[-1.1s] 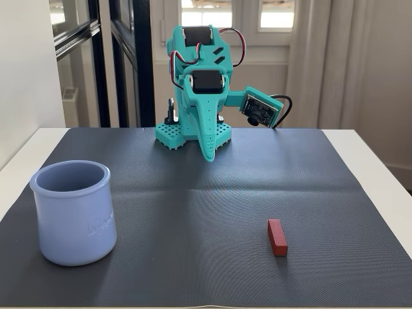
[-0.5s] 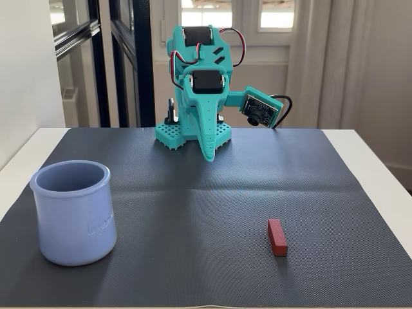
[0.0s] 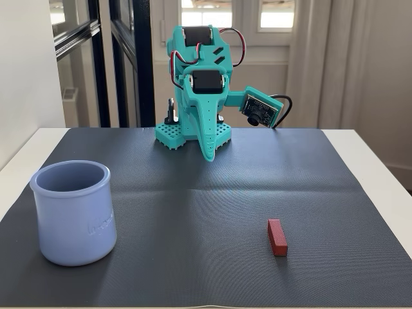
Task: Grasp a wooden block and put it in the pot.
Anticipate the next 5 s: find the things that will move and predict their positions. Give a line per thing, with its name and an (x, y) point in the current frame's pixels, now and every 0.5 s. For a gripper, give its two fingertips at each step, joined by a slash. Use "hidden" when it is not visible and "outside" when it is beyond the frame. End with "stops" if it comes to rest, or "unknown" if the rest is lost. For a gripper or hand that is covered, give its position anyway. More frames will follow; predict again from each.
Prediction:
red wooden block: (277, 238) (277, 238) (277, 238) (277, 238) (277, 238) (277, 234) (275, 226) (274, 219) (193, 168) (103, 141) (76, 144)
gripper: (210, 159)/(210, 159) (217, 156)/(217, 156) (249, 150)/(248, 150) (266, 181)/(266, 181) (284, 219)/(273, 220) (292, 236)/(266, 238) (297, 238)/(287, 239) (287, 226)/(279, 227) (195, 160)/(186, 160) (99, 140)/(91, 139) (87, 156)/(73, 153)

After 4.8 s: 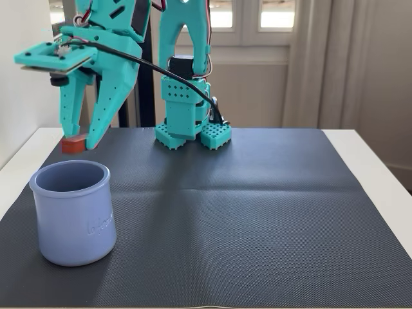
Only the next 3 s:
gripper: (88, 147)/(80, 145) (87, 155)/(77, 154) (121, 91)/(120, 91) (179, 97)/(179, 96) (184, 153)/(183, 153) (183, 160)/(183, 160) (183, 160)/(183, 160)

